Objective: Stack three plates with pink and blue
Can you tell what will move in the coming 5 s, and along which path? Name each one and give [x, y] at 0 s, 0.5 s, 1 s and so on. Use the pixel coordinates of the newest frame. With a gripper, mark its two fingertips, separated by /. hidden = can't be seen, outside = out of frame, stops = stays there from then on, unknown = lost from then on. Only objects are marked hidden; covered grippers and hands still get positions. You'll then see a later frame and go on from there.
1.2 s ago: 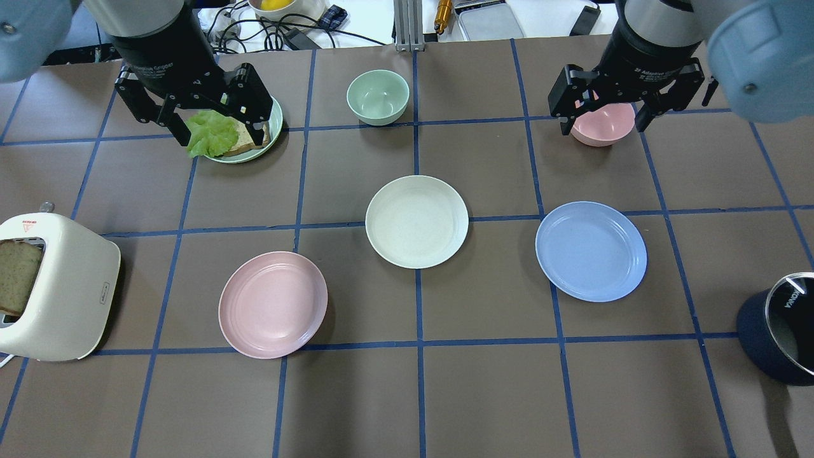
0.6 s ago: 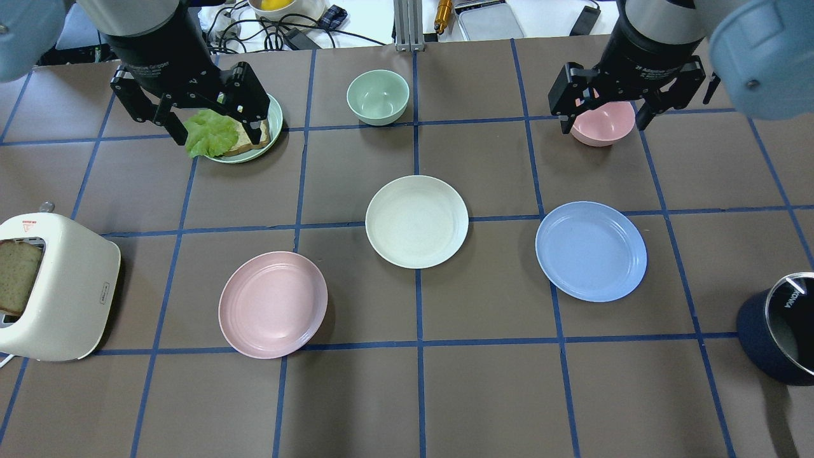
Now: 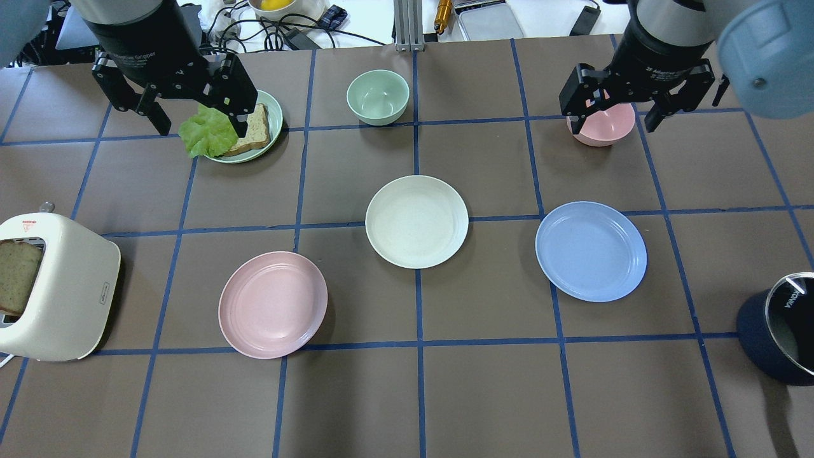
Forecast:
pink plate: [272, 304] [272, 304] [272, 304] [272, 304] [272, 304] [273, 298] [283, 271] [338, 226] [389, 212] [409, 216] [413, 221]
blue plate: [590, 251] [590, 251] [590, 251] [590, 251] [590, 251] [590, 251] [589, 251] [584, 245] [588, 226] [598, 208] [600, 194]
robot's left gripper: [171, 131]/[241, 133] [174, 132]/[242, 135] [228, 184]/[282, 186] [277, 262]/[321, 265] [304, 301]/[343, 302] [322, 303]/[332, 303] [331, 262]/[335, 262] [379, 200]/[381, 199] [447, 179]/[449, 179] [452, 192]/[454, 192] [443, 192]/[467, 186]
robot's right gripper: [577, 129]/[644, 127] [619, 146]/[681, 146] [625, 189]/[673, 194] [618, 214]/[660, 220] [619, 221]/[657, 228] [614, 227]/[648, 234] [613, 233]/[643, 240] [625, 239]/[632, 240] [635, 235]/[637, 236] [649, 212]/[652, 213] [656, 196]/[659, 196]

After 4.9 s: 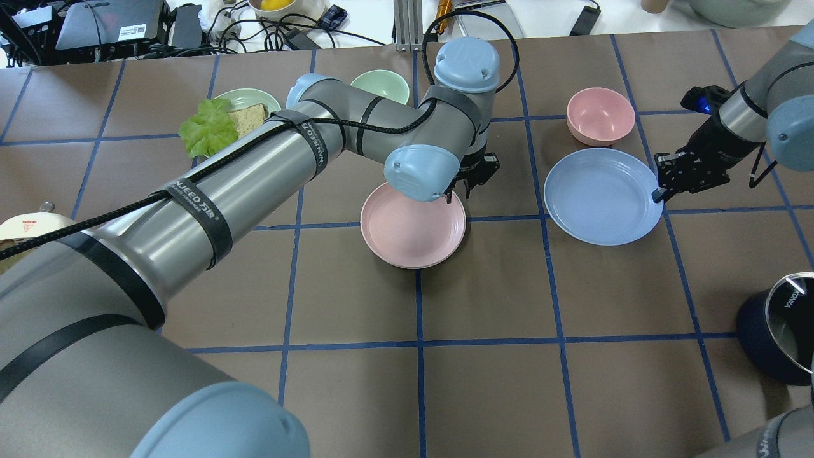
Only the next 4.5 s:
blue plate: [603, 196] [594, 189] [530, 191] [455, 198] [411, 207] [413, 218] stops
robot's left gripper: [449, 197]/[462, 194] [410, 165]/[458, 154] [317, 145]/[378, 139] [254, 153]/[325, 145] [214, 166]/[287, 154] [196, 161]/[268, 149] stops
robot's right gripper: [655, 199]/[657, 200] [650, 192]/[652, 193] [570, 192]/[573, 193] [482, 200]/[484, 201] [460, 216]/[462, 217] [463, 220]/[467, 222] [472, 191]/[500, 199] [526, 138]/[578, 140] [558, 126]/[624, 123] [567, 124]/[635, 120]

